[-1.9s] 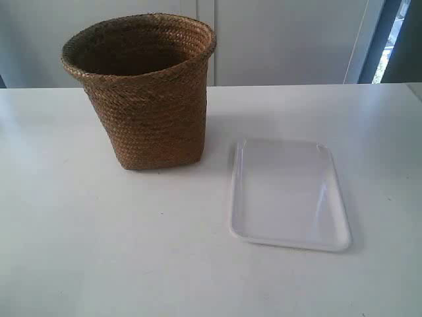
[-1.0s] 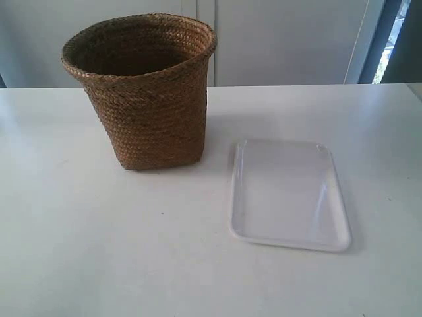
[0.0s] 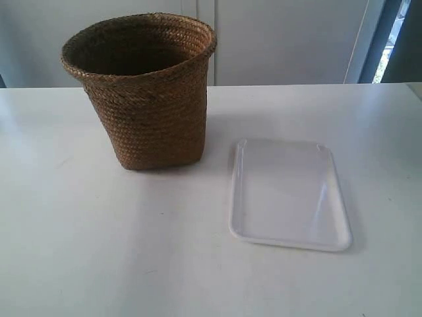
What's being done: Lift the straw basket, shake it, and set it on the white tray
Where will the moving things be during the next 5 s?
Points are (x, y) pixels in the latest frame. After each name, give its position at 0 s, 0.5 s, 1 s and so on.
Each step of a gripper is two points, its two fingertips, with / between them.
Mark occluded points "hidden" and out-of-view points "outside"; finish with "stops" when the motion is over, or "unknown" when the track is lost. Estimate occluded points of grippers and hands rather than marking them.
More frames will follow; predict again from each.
woven straw basket: (145, 87) (145, 87) (145, 87) (145, 87) (145, 87) (147, 88) (152, 84) (163, 72) (185, 67) (187, 97) (185, 107)
robot's left gripper: outside (59, 26)/(88, 17) (63, 38)/(92, 30) (62, 46)/(91, 36) (81, 72)/(107, 59) (84, 71)/(109, 57) (104, 67)/(113, 62) (103, 54)/(115, 52) (121, 53)/(135, 52) (113, 81)/(127, 81) (102, 83)/(116, 84)
robot's right gripper: outside outside (215, 13)/(239, 17) (196, 34)/(219, 42) (194, 40)/(217, 49) (193, 46)/(215, 57) (199, 51)/(204, 54) (222, 45)/(227, 46) (256, 38)/(263, 38) (262, 71)/(269, 70) (276, 95)/(284, 94)

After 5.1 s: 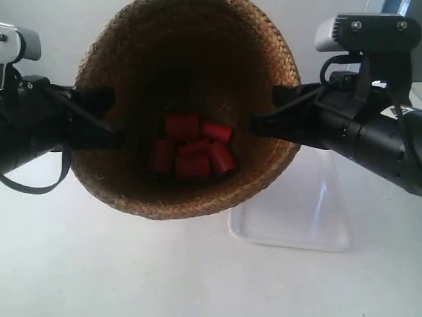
woven straw basket: (185, 108) (186, 94) (186, 81) (190, 68) (198, 55) (200, 117) (199, 122) (187, 130) (188, 112) (183, 116) (204, 140)
robot's left gripper: (101, 83)/(116, 83) (100, 80)/(116, 81) (81, 53)/(97, 57) (106, 80)/(121, 83) (104, 66)/(120, 71) (120, 94)/(135, 98) (125, 102)/(140, 106) (109, 97)/(125, 102) (81, 72)/(99, 79) (105, 81)/(123, 86) (125, 118)/(146, 128)
robot's right gripper: (277, 94)/(285, 93) (280, 90)/(288, 89) (316, 37)/(325, 37) (275, 96)/(283, 96) (275, 73)/(284, 72) (296, 103)/(304, 102) (286, 114)/(294, 112) (274, 114)/(282, 112) (294, 74)/(302, 72) (262, 101)/(270, 99) (271, 109)/(280, 107)

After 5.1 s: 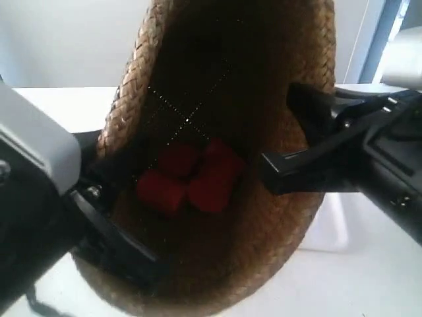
woven straw basket: (208, 145) (183, 112) (181, 125) (186, 125) (188, 130) (184, 129) (176, 124) (172, 119) (175, 112) (179, 101) (194, 90)
robot's left gripper: (128, 120)/(150, 132) (106, 74)/(124, 79) (98, 84)/(115, 90) (87, 87)/(106, 94) (89, 87)/(108, 93) (87, 91)/(105, 95) (69, 76)/(86, 81) (89, 95)/(105, 100) (93, 97)/(108, 102) (97, 54)/(114, 57) (96, 48)/(112, 50)
robot's right gripper: (286, 96)/(296, 94) (258, 88)/(267, 85) (265, 100)/(274, 97) (283, 93)/(292, 90) (288, 90)/(297, 88) (285, 103)/(295, 101) (293, 78)/(303, 75) (261, 101)/(269, 98) (260, 104)/(268, 102) (271, 82)/(279, 80) (285, 77)/(294, 76)

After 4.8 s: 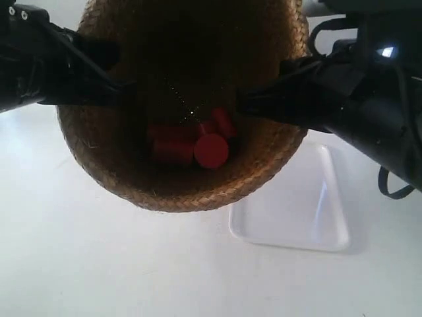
woven straw basket: (185, 85) (207, 98) (272, 82) (292, 100) (298, 108) (289, 109) (276, 109) (262, 108) (279, 110) (296, 100) (305, 94)
robot's left gripper: (97, 40)/(113, 42) (122, 59)/(137, 61) (181, 66)/(195, 66) (222, 101)/(235, 101) (221, 85)/(234, 86) (219, 84)/(232, 85) (218, 84)/(230, 85) (207, 78)/(220, 79) (214, 79)/(227, 80) (221, 71)/(234, 71) (229, 51)/(242, 49)
robot's right gripper: (282, 72)/(291, 71) (302, 79)/(311, 79) (371, 58)/(381, 56) (402, 84)/(411, 82) (375, 108)/(383, 106) (374, 108)/(382, 106) (365, 110)/(373, 108) (311, 97)/(318, 97) (352, 120)/(359, 120) (361, 111)/(368, 111) (376, 119)/(384, 119)

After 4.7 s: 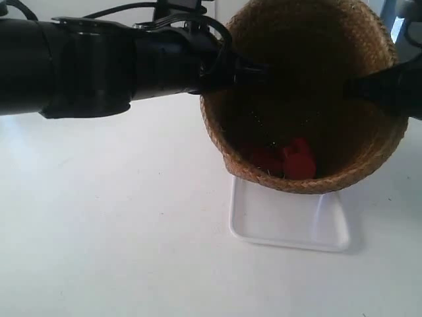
woven straw basket: (303, 92) (306, 95) (309, 98) (311, 100) (309, 102) (309, 104) (311, 105) (285, 104) (275, 105) stops
robot's left gripper: (226, 54)/(239, 53) (238, 57)/(251, 55) (251, 80)/(264, 78) (239, 77)/(252, 76) (239, 79)/(251, 78) (237, 72)/(250, 73) (235, 80)/(278, 78) (216, 51)/(274, 51) (164, 15)/(225, 24) outside/(146, 2) (167, 36)/(194, 50)
robot's right gripper: (375, 95)/(383, 94) (380, 121)/(387, 120) (395, 112)/(403, 111) (377, 116)/(384, 115) (366, 120)/(398, 112) (351, 109)/(393, 99) (350, 104)/(392, 94) (349, 83)/(398, 70) (354, 40)/(406, 26) (358, 30)/(411, 17) (358, 30)/(411, 17)

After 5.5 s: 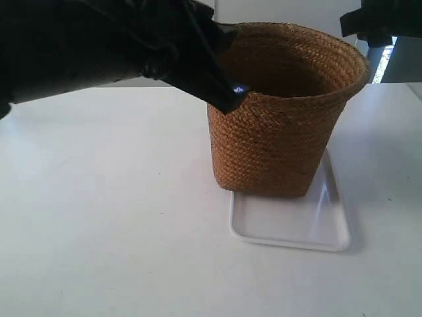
robot's left gripper: (198, 8)/(230, 26) (232, 75)/(257, 114) (199, 118)/(220, 152) (169, 90)/(184, 105) (113, 55)/(130, 62) (140, 79)/(158, 86) (81, 76)/(84, 77) outside outside outside outside
robot's right gripper: (358, 30)/(411, 17) (358, 30)/(411, 17) (358, 30)/(411, 17) (358, 30)/(411, 17) (357, 27)/(410, 14) (356, 26)/(408, 15) (378, 69)/outside (379, 80)/outside stops

